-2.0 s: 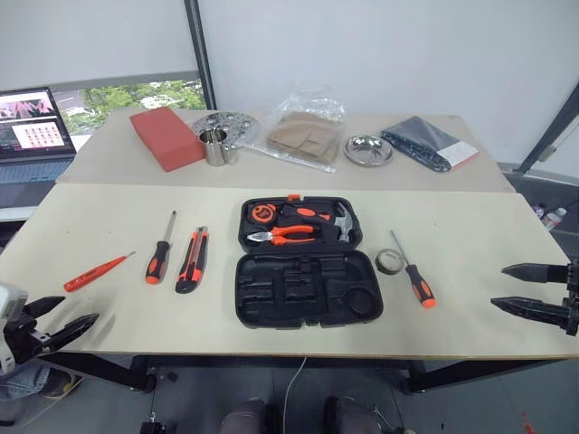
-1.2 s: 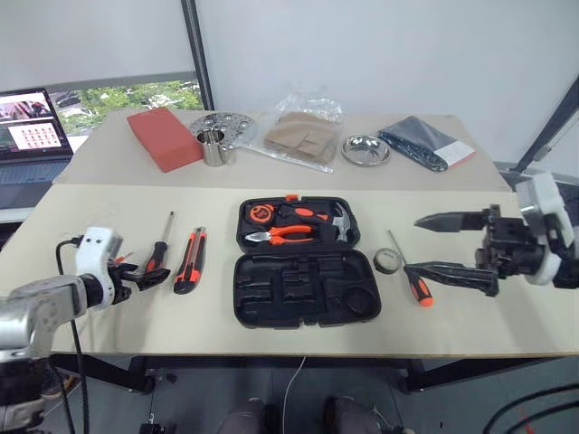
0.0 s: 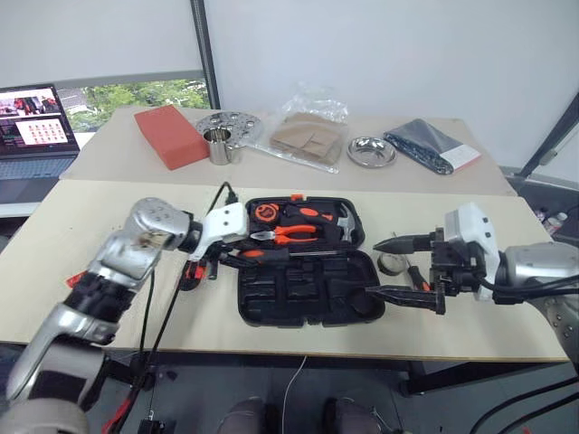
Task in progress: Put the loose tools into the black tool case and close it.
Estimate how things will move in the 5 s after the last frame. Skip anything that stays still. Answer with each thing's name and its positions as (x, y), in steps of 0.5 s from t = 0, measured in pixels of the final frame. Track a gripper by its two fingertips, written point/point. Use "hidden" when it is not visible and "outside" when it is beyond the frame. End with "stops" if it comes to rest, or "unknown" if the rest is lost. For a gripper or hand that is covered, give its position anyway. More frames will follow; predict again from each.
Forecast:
black and orange screwdriver: (282, 255) (292, 259) (294, 259) (293, 258) (290, 258) (283, 258) (286, 258) (282, 259) (282, 259) (280, 259) (275, 259)
black and orange screwdriver: (417, 275) (422, 276) (422, 277) (420, 275) (417, 274) (412, 265) (327, 258) (324, 267) (320, 268) (316, 269) (309, 269)
orange voltage tester pen: (100, 269) (106, 265) (106, 265) (106, 265) (102, 268) (93, 274) hidden hidden hidden hidden (84, 278)
orange and black utility knife: (195, 259) (200, 257) (200, 257) (200, 257) (197, 259) (189, 261) (192, 259) (187, 262) (187, 262) (186, 263) (180, 264)
roll of black tape: (392, 263) (396, 264) (398, 264) (396, 263) (393, 261) (385, 259) (388, 259) hidden hidden hidden (377, 259)
black tool case: (308, 262) (310, 259) (310, 258) (309, 258) (307, 258) (299, 258) (302, 257) (299, 258) (299, 258) (296, 259) (290, 259)
left gripper: (254, 246)/(258, 264) (269, 254)/(271, 274) (288, 248)/(289, 257) (286, 242)/(289, 249) (286, 219)/(288, 257) (277, 230)/(277, 268) (246, 250)/(243, 288) (238, 248)/(244, 287) (242, 245)/(247, 284) (243, 243)/(247, 282) (128, 275)/(152, 301)
right gripper: (373, 247)/(365, 289) (380, 248)/(368, 289) (381, 248)/(370, 289) (423, 260)/(400, 291) (452, 281)/(419, 293) (434, 284)/(417, 286) (349, 253)/(346, 269) (343, 259)/(344, 275) (324, 261)/(323, 271) (308, 266)/(308, 272) (314, 222)/(313, 248)

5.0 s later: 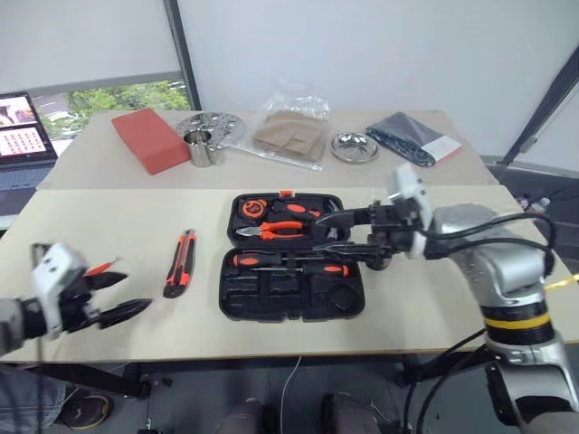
black and orange screwdriver: (275, 259) (290, 257) (280, 258) (283, 258) (287, 258) (289, 258) (292, 258) (294, 258) (293, 259) (297, 259) (290, 259)
black and orange screwdriver: (309, 269) (324, 269) (314, 269) (317, 269) (321, 269) (324, 269) (327, 270) (328, 271) (326, 271) (329, 272) (324, 273)
orange voltage tester pen: (84, 278) (105, 265) (91, 273) (150, 272) (222, 273) (279, 273) (281, 274) (282, 275) (279, 277) (283, 277) (277, 278)
orange and black utility knife: (180, 264) (198, 256) (186, 260) (190, 259) (194, 258) (196, 257) (200, 255) (202, 255) (200, 257) (204, 256) (200, 258)
roll of black tape: (377, 259) hidden (383, 259) (386, 260) (390, 261) (393, 261) (395, 263) (396, 263) (393, 264) (397, 266) (392, 264)
black tool case: (290, 259) (306, 256) (296, 257) (299, 257) (303, 257) (307, 257) (309, 257) (310, 258) (308, 259) (312, 259) (306, 259)
left gripper: (128, 275)/(152, 301) (61, 255)/(91, 279) (83, 263)/(101, 278) (147, 267)/(155, 277) (218, 266)/(220, 277) (275, 266)/(272, 277) (280, 265)/(275, 281) (281, 266)/(280, 270) (253, 268)/(259, 275) (159, 266)/(186, 283) (195, 258)/(223, 266)
right gripper: (314, 222)/(313, 248) (313, 238)/(312, 279) (337, 244)/(334, 291) (349, 258)/(344, 304) (358, 270)/(349, 315) (368, 277)/(356, 323) (367, 274)/(354, 317) (366, 272)/(351, 314) (363, 264)/(346, 303) (339, 260)/(332, 300) (338, 264)/(330, 306)

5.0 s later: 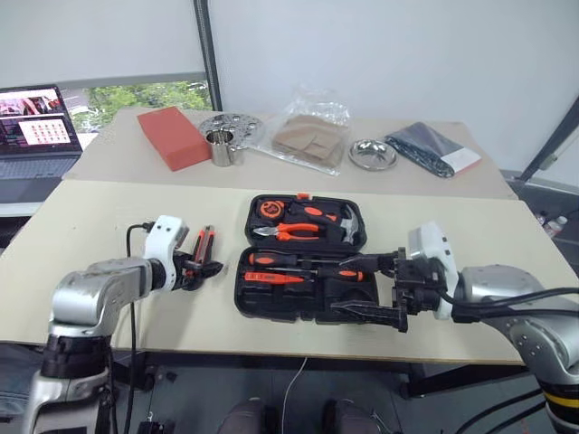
orange and black utility knife: (200, 258) (196, 242) (266, 267) (297, 297) (295, 299) (294, 299) (294, 299) (291, 299) stops
roll of black tape: (392, 264) (391, 263) (396, 264) (397, 264) (399, 265) (398, 265) (397, 265) (397, 264) (400, 265) (381, 274) (358, 300)
left gripper: (195, 258)/(223, 266) (194, 246)/(205, 250) (255, 261)/(254, 278) (286, 282)/(283, 301) (289, 266)/(282, 295) (282, 256)/(275, 290) (275, 246)/(268, 285) (277, 245)/(274, 285) (276, 245)/(273, 286) (274, 254)/(270, 294) (277, 256)/(272, 299)
right gripper: (338, 264)/(330, 306) (346, 261)/(336, 302) (361, 282)/(348, 322) (372, 284)/(355, 324) (394, 289)/(374, 325) (444, 305)/(419, 335) (495, 322)/(464, 345) (473, 305)/(448, 323) (420, 278)/(405, 288) (378, 278)/(368, 288) (353, 297)/(353, 318)

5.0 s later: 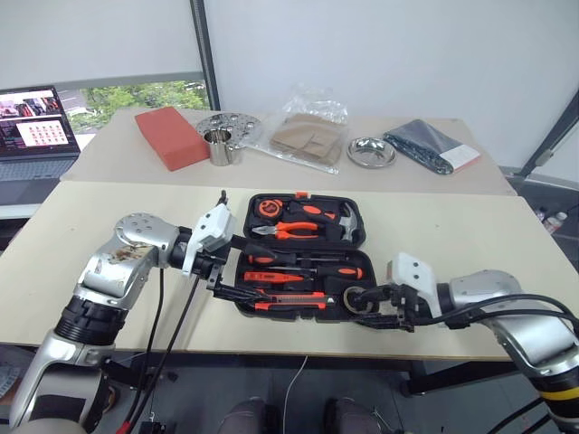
black and orange screwdriver: (289, 259) (289, 259) (288, 268) (287, 280) (285, 292) (281, 293) (291, 231) hidden hidden hidden hidden
black and orange screwdriver: (323, 271) (323, 271) (323, 281) (322, 293) (322, 306) (318, 305) (325, 244) hidden hidden hidden hidden
orange voltage tester pen: (276, 278) (276, 278) (274, 288) (272, 302) (270, 316) (267, 316) (278, 249) (277, 255) hidden hidden hidden
orange and black utility knife: (289, 301) (289, 301) (288, 313) (286, 328) (285, 344) (282, 343) (289, 271) (287, 276) hidden hidden hidden
roll of black tape: (358, 300) (357, 300) (359, 312) (360, 326) (362, 341) (358, 339) (355, 273) (353, 280) hidden hidden hidden
black tool case: (306, 259) (306, 259) (305, 268) (304, 281) (303, 293) (299, 293) (308, 213) (308, 254) (322, 259) (329, 264) (344, 270)
left gripper: (277, 256)/(272, 299) (222, 251)/(224, 261) (232, 253)/(233, 257) (238, 244)/(239, 249) (245, 235)/(245, 241) (241, 241)/(241, 245) (251, 169)/(252, 175) (227, 229)/(236, 239) (204, 219)/(208, 224) (277, 216)/(278, 221) (280, 241)/(280, 245)
right gripper: (353, 297)/(353, 318) (394, 267)/(394, 270) (380, 259)/(379, 263) (370, 247)/(370, 251) (361, 235)/(361, 239) (352, 242)/(352, 248) (372, 184)/(371, 189) (392, 241)/(385, 253) (382, 327)/(380, 331) (352, 316)/(350, 320) (394, 296)/(394, 302)

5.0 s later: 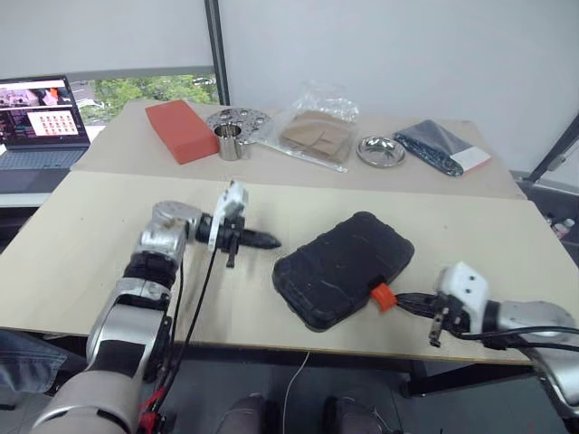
black tool case: (344, 270) (343, 271) (342, 271) (342, 272) (341, 271) (328, 266) (328, 265) (326, 264) (318, 263) (314, 262) (307, 260)
left gripper: (280, 241)/(280, 245) (303, 252)/(303, 256) (325, 263)/(326, 266) (338, 267)/(338, 271) (341, 266)/(341, 269) (342, 263)/(341, 267) (346, 265)/(346, 269) (316, 238)/(316, 241) (318, 241)/(318, 245) (313, 242)/(313, 246) (308, 240)/(308, 243)
right gripper: (394, 296)/(394, 302) (389, 290)/(389, 295) (384, 284)/(384, 288) (379, 293)/(378, 296) (377, 315)/(376, 318) (364, 291)/(363, 295) (367, 275)/(366, 278) (376, 284)/(375, 288) (360, 279)/(359, 283) (356, 278)/(356, 281) (349, 268)/(348, 271)

